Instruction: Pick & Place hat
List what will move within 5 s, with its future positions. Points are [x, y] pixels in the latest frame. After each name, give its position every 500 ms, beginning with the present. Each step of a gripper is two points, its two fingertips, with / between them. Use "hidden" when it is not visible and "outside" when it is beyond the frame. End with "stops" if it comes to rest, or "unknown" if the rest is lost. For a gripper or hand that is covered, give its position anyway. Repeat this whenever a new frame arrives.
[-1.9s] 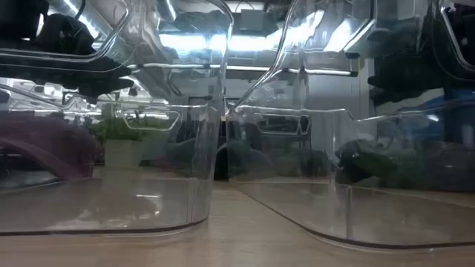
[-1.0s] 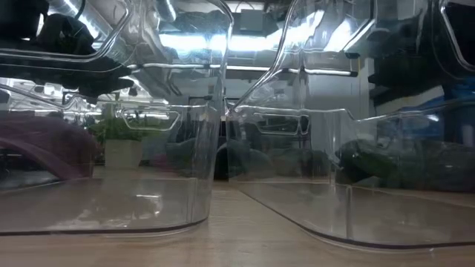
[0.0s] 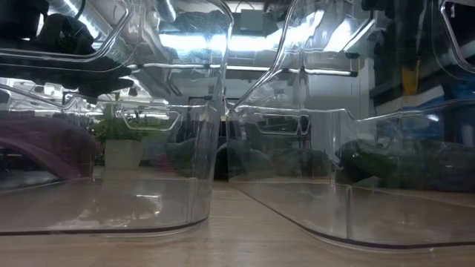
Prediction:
dark green baseball cap: [410, 165] [410, 165] [410, 165] [410, 165] [410, 166] [410, 168] [410, 168] [410, 168] [410, 168] [410, 158] [403, 136]
right gripper: [367, 45]/[386, 36] [377, 77]/[405, 86] [386, 109]/[421, 119] [392, 140]/[429, 146] [396, 161]/[430, 166] [399, 169]/[426, 173] [404, 171]/[418, 173] [407, 171]/[413, 172] [407, 168]/[413, 170] [405, 156]/[410, 157] [395, 124]/[401, 126]

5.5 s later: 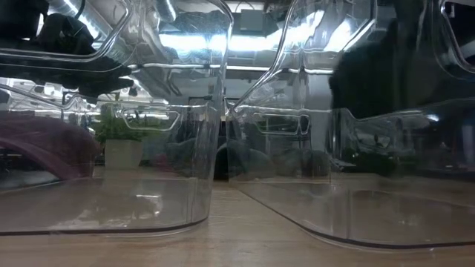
dark green baseball cap: [397, 115] [358, 48] [335, 21] [310, 6] [303, 7] [335, 36] [378, 60] [379, 83] [374, 99] stops
right gripper: [386, 93]/[392, 94] [356, 22]/[362, 24] outside outside outside outside outside outside [375, 22]/[384, 22] [364, 29]/[399, 28] [347, 19]/[408, 15]

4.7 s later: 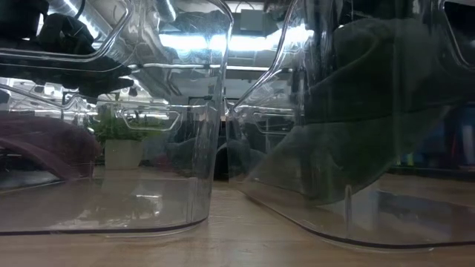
right gripper: [356, 31]/[408, 30] [341, 11]/[408, 6] outside outside outside [304, 48]/[338, 45] [293, 74]/[330, 74] [301, 85]/[338, 85] [304, 100]/[341, 100] [303, 122]/[338, 122] [300, 143]/[332, 143]

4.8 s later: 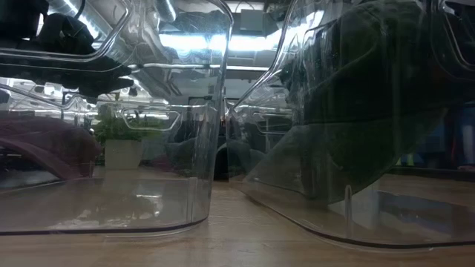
right gripper: [301, 137]/[334, 137] [299, 151]/[330, 151] [300, 161]/[326, 161] [305, 163]/[320, 163] [309, 163]/[315, 163] [309, 161]/[315, 161] [311, 155]/[317, 155] [314, 140]/[320, 140] [320, 118]/[326, 118] [320, 96]/[326, 96] [309, 78]/[315, 78]

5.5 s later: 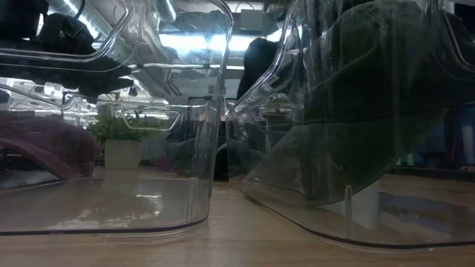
dark green baseball cap: [375, 99] [375, 99] [375, 99] [375, 99] [375, 99] [375, 99] [375, 100] [376, 104] [377, 107] [378, 109] [380, 115]
dark green baseball cap: [281, 83] [263, 58] [253, 42] [258, 31] [271, 20] [301, 16] [320, 23] [338, 34] [342, 37] [345, 40] [352, 46]
right gripper: [297, 59]/[303, 59] [275, 30]/[281, 30] [261, 10]/[266, 10] outside outside outside outside outside outside outside outside

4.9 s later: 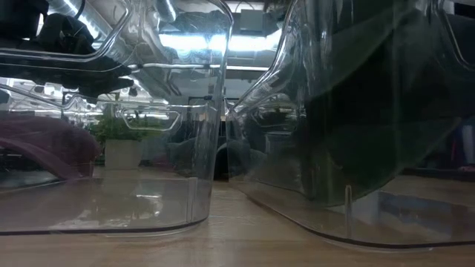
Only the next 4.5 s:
dark green baseball cap: [379, 111] [384, 127] [386, 133] [386, 134] [386, 134] [386, 134] [386, 134] [386, 134] [386, 134] [370, 138]
dark green baseball cap: [347, 43] [367, 53] [368, 66] [358, 80] [356, 87] [356, 88] [356, 88] [356, 88] [359, 90] [342, 100]
right gripper: outside [386, 7]/[393, 7] [377, 10]/[384, 10] [366, 14]/[376, 14] [355, 15]/[387, 15] [351, 13]/[392, 13] [349, 11]/[393, 11] [349, 11]/[393, 11] [356, 18]/[398, 18] [358, 38]/[396, 40]

